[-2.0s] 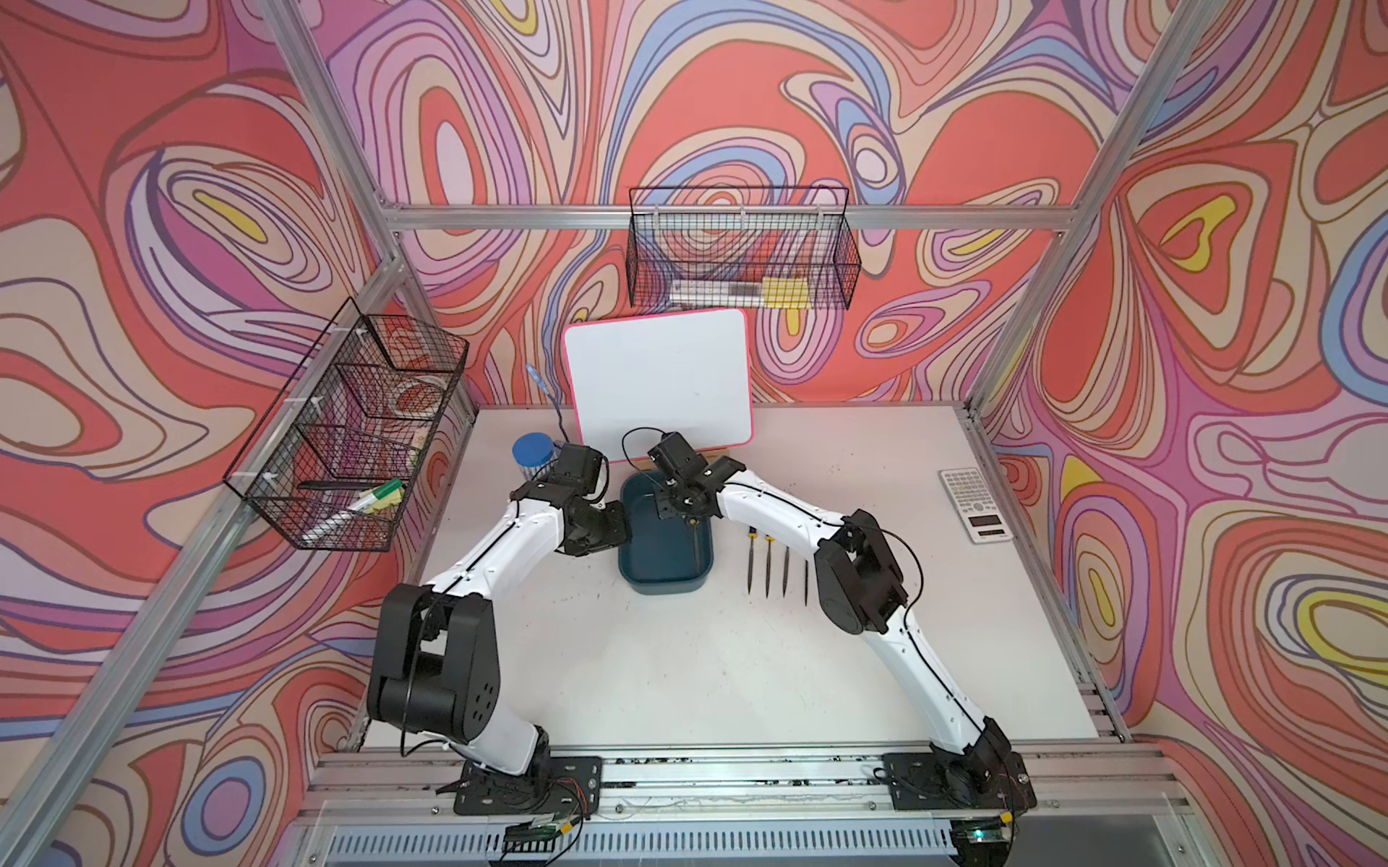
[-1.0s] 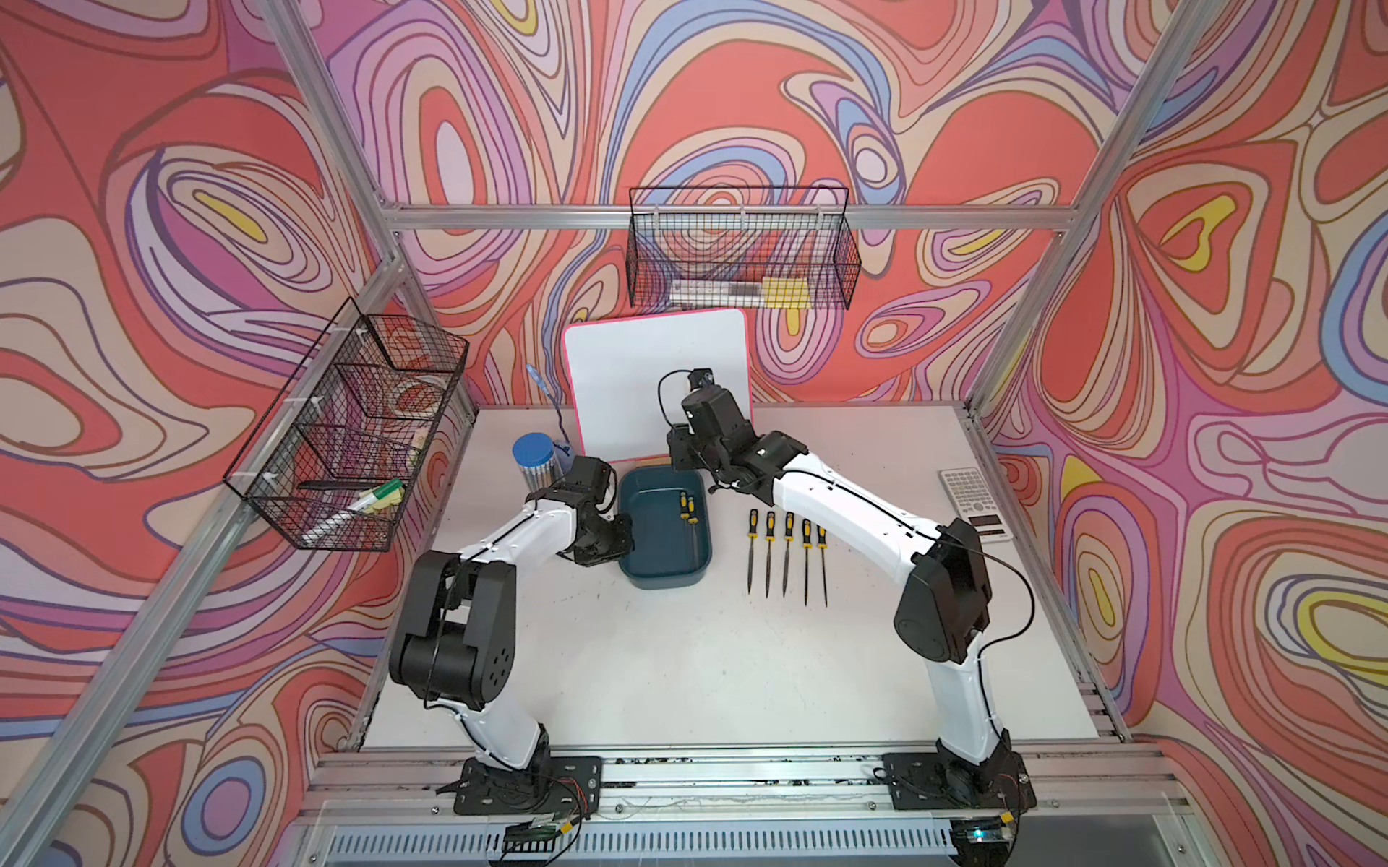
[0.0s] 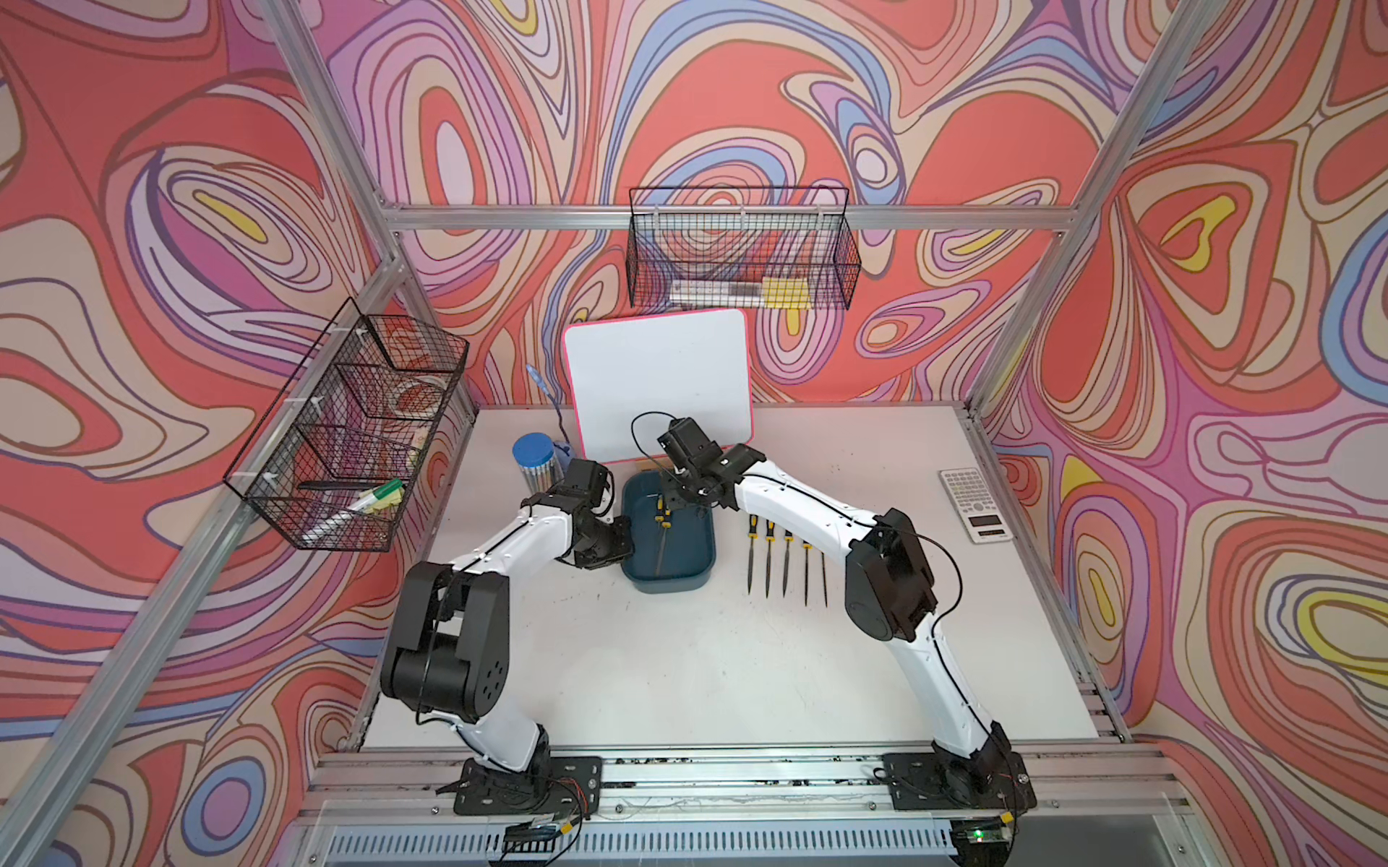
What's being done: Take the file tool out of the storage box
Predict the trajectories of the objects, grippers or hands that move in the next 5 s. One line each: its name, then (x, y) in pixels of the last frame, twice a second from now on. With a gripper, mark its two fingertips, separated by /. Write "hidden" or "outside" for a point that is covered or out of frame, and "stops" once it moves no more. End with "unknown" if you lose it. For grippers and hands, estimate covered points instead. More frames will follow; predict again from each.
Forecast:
file with yellow-black handle: (662, 535) (659, 538) (659, 540) (659, 540) (662, 540) (677, 540) (674, 540) (720, 525) (737, 544) stops
right gripper: (668, 494)/(687, 501) (659, 507)/(679, 512) (657, 516)/(677, 518) (655, 522)/(672, 525) (659, 525)/(670, 525) (666, 522)/(677, 522) (666, 525)/(677, 525) (715, 505)/(725, 506) (731, 522)/(742, 525) stops

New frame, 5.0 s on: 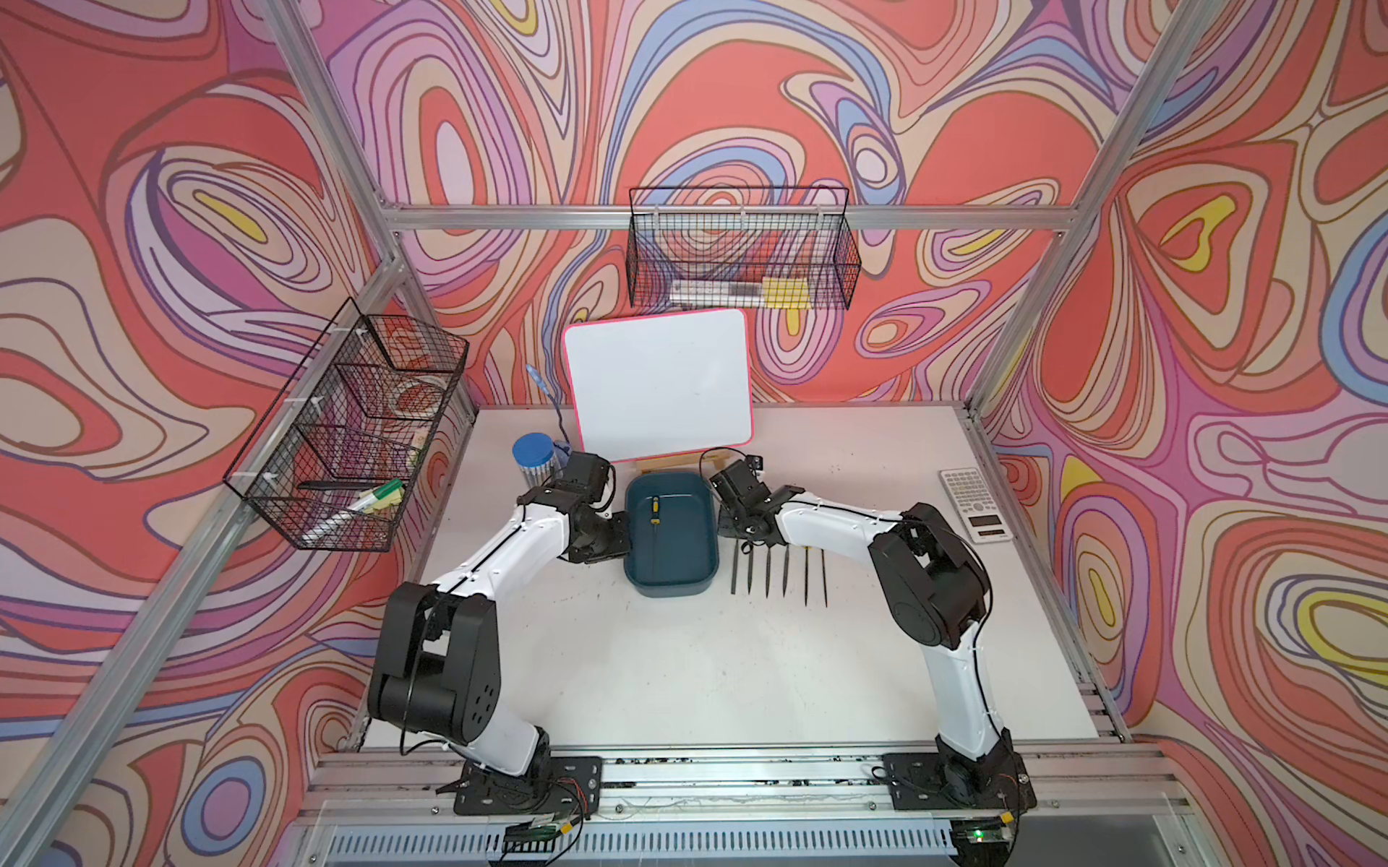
file with yellow-black handle: (653, 531) (653, 531) (653, 531) (653, 531) (658, 526) (699, 485) (789, 512) (835, 551) stops
left gripper: (631, 542)/(622, 546) (630, 539)/(622, 546) (625, 527)/(620, 544) (625, 527)/(620, 546) (626, 525)/(622, 544) (636, 509)/(631, 529) (655, 503)/(651, 524) (667, 497)/(663, 519) (662, 500)/(660, 522) (654, 500)/(652, 522) (628, 497)/(626, 519)
right gripper: (729, 531)/(746, 533) (710, 510)/(730, 514) (658, 497)/(675, 501) (649, 516)/(665, 518) (656, 510)/(666, 512) (692, 466)/(703, 468) (780, 493)/(791, 494) (825, 531)/(838, 531) (826, 533)/(841, 533) (820, 524)/(839, 527) (820, 501)/(837, 505)

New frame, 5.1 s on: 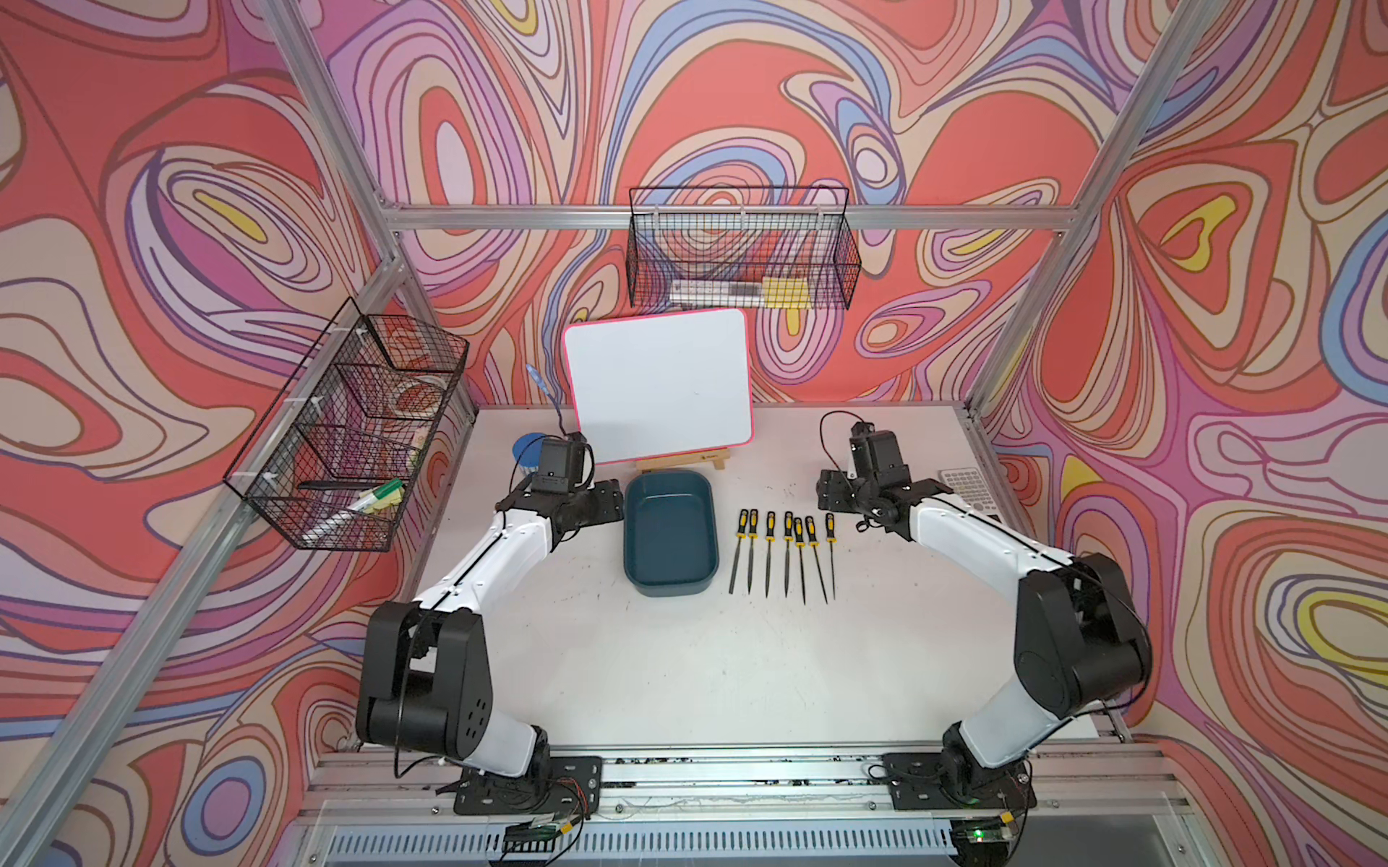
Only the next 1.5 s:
left gripper: (622, 496)/(620, 518) (586, 531)/(570, 535) (582, 529)/(561, 532) (585, 524)/(558, 525)
right gripper: (820, 496)/(837, 501) (857, 505)/(872, 514) (878, 509)/(896, 517) (874, 517)/(896, 524)

